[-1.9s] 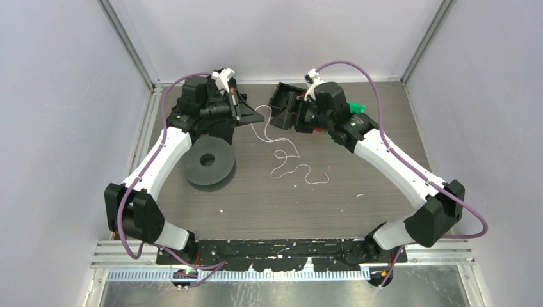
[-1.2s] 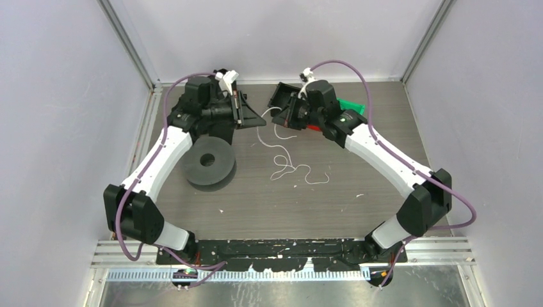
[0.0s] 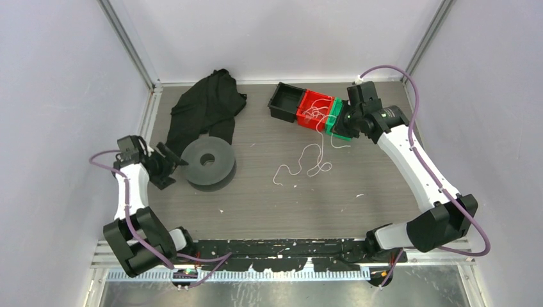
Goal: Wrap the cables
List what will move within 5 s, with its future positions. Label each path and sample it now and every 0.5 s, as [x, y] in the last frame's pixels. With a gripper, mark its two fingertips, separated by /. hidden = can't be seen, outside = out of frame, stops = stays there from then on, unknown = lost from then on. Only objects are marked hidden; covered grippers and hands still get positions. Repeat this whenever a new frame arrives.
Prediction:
dark grey spool: [209, 163] [209, 163] [207, 151] [240, 143] [261, 136] [274, 131] [277, 129] stops
thin white cable: [314, 157] [314, 157] [313, 157] [312, 157] [313, 157] [313, 157] [313, 157] [313, 157] [308, 159] [303, 160] [301, 159]
robot's left gripper: [176, 180]/[187, 163] [195, 177]/[200, 161] [192, 146]/[192, 146] [243, 134]/[244, 134] [263, 141]/[264, 141] [282, 129]/[283, 129] [281, 124]/[290, 128] [278, 109]/[290, 114] [288, 123]/[297, 127] [305, 143]/[312, 142] [318, 140]/[319, 140]
robot's right gripper: [333, 131]/[333, 131] [330, 131]/[330, 131] [327, 131]/[327, 131] [326, 130]/[326, 130] [328, 130]/[328, 130] [330, 131]/[330, 131] [330, 131]/[330, 131] [329, 133]/[329, 133] [320, 136]/[320, 136] [313, 129]/[313, 129] [311, 128]/[311, 128]

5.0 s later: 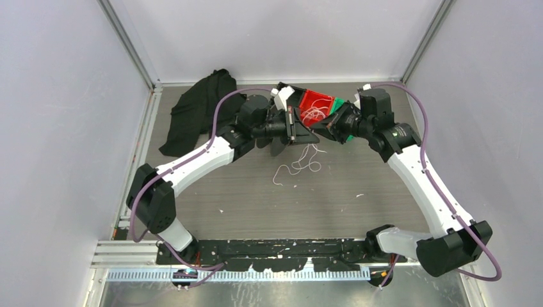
thin white cable: [301, 159] [304, 159] [302, 161] [300, 161] [300, 161] [300, 158] [334, 154] [339, 153] [319, 148] [309, 146] [304, 145]
robot's left gripper: [319, 140]/[319, 140] [324, 143]/[324, 143] [323, 133]/[323, 133] [323, 132]/[322, 132] [323, 132]/[322, 132] [322, 132]/[322, 131] [279, 104]/[271, 89] [249, 94]/[260, 86] [232, 117]/[251, 110] [231, 126]/[250, 122] [240, 127]/[256, 126]
robot's right gripper: [311, 128]/[311, 128] [343, 114]/[362, 124] [323, 132]/[339, 130] [309, 126]/[322, 122] [315, 131]/[327, 122] [310, 123]/[310, 123] [379, 121]/[379, 121] [367, 110]/[367, 110] [317, 100]/[317, 100] [295, 89]/[295, 89] [288, 94]/[289, 94]

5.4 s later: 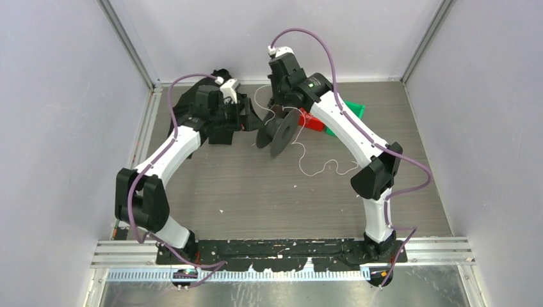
dark grey spool: [277, 129] [277, 130] [276, 131] [276, 131] [276, 131] [277, 133] [268, 137] [255, 135] [249, 127] [246, 127] [239, 117]
thin white cable: [300, 145] [300, 145] [300, 145] [300, 146] [300, 146] [301, 146] [299, 151] [295, 153] [292, 148] [291, 148] [302, 134]
robot's left gripper: [248, 124]/[264, 124] [255, 122]/[270, 126] [256, 124]/[270, 129] [258, 124]/[269, 128] [260, 125]/[268, 128] [263, 129]/[264, 129] [257, 137]/[257, 137] [239, 125]/[240, 126] [232, 122]/[233, 122] [229, 122]/[230, 122] [219, 116]/[220, 117]
robot's right gripper: [279, 97]/[279, 97] [274, 98]/[274, 98] [269, 103]/[269, 103] [269, 103]/[269, 103] [268, 103]/[268, 103] [268, 102]/[268, 102] [278, 107]/[297, 105] [301, 123]/[320, 126] [276, 144]/[292, 147] [277, 150]/[277, 151] [316, 134]/[317, 134]

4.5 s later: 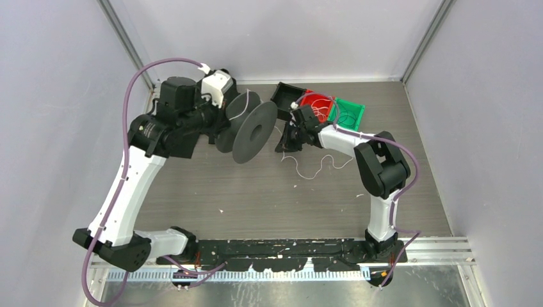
dark grey spool: [246, 126] [238, 116] [229, 102] [219, 98] [218, 104] [231, 116] [250, 134] [261, 142] [259, 127] [255, 112] [252, 105]
thin white cable: [291, 148] [303, 132] [277, 145] [260, 150] [261, 145] [265, 142] [269, 136] [283, 136] [284, 136] [277, 130] [271, 125]
robot's left gripper: [229, 122]/[229, 122] [219, 115]/[220, 115] [219, 96]/[220, 96] [204, 99]/[205, 99] [204, 109]/[205, 109] [216, 114]/[217, 114] [234, 129]/[235, 129] [243, 140]/[244, 141] [240, 121]/[240, 121] [231, 105]/[232, 105] [230, 100]/[231, 101]
robot's right gripper: [278, 150]/[278, 150] [314, 135]/[314, 135] [280, 165]/[280, 165] [256, 160]/[256, 160] [260, 137]/[260, 137] [262, 130]/[262, 130] [263, 108]/[263, 108] [292, 104]/[292, 104] [280, 130]/[295, 128] [275, 142]/[291, 142] [275, 147]/[286, 147]

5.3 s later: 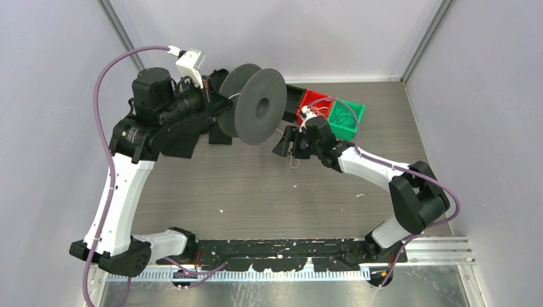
dark grey spool: [251, 103] [252, 102] [252, 102] [253, 102] [246, 91] [236, 90] [231, 105] [251, 125] [256, 140] [255, 126] [258, 107]
thin white cable: [270, 124] [268, 123] [266, 121] [265, 120] [261, 117] [254, 122] [248, 132] [259, 129] [272, 129] [273, 139] [264, 114]
robot's left gripper: [230, 100]/[231, 100] [230, 98]/[231, 99] [231, 98]/[231, 98] [231, 98]/[232, 98] [231, 93]/[231, 93] [214, 93]/[215, 93] [220, 108]/[221, 108] [241, 119]/[242, 119] [244, 135]/[244, 136] [239, 117]/[239, 117] [237, 101]/[238, 101]
robot's right gripper: [274, 151]/[288, 152] [272, 153]/[287, 152] [273, 158]/[284, 157] [272, 154]/[284, 153] [274, 152]/[274, 152] [260, 177]/[260, 177] [257, 148]/[257, 147] [266, 126]/[266, 126] [287, 111]/[289, 110] [282, 137]/[295, 133] [273, 138]/[286, 136]

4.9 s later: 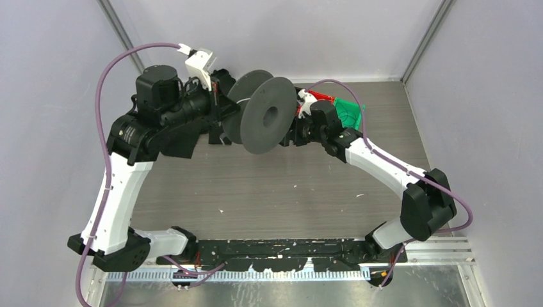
dark grey spool: [259, 111] [253, 92] [251, 84] [248, 75] [247, 73] [253, 79] [255, 79] [257, 79] stops
thin white cable: [263, 115] [267, 109] [266, 102] [266, 93] [265, 92] [263, 89] [248, 90] [253, 85] [255, 87] [260, 86] [260, 83]
robot's left gripper: [238, 104]/[239, 105] [231, 89]/[232, 89] [228, 82]/[229, 82] [224, 76]/[225, 76] [220, 75]/[220, 75] [225, 79]/[226, 80] [228, 78]/[228, 79] [229, 78]/[229, 79] stops
robot's right gripper: [274, 139]/[287, 137] [270, 139]/[282, 138] [273, 136]/[285, 136] [280, 137]/[293, 139] [289, 126]/[300, 134] [298, 121]/[311, 123] [296, 139]/[308, 134] [287, 135]/[298, 129] [262, 140]/[272, 134] [263, 134]/[273, 128] [259, 125]/[267, 121]

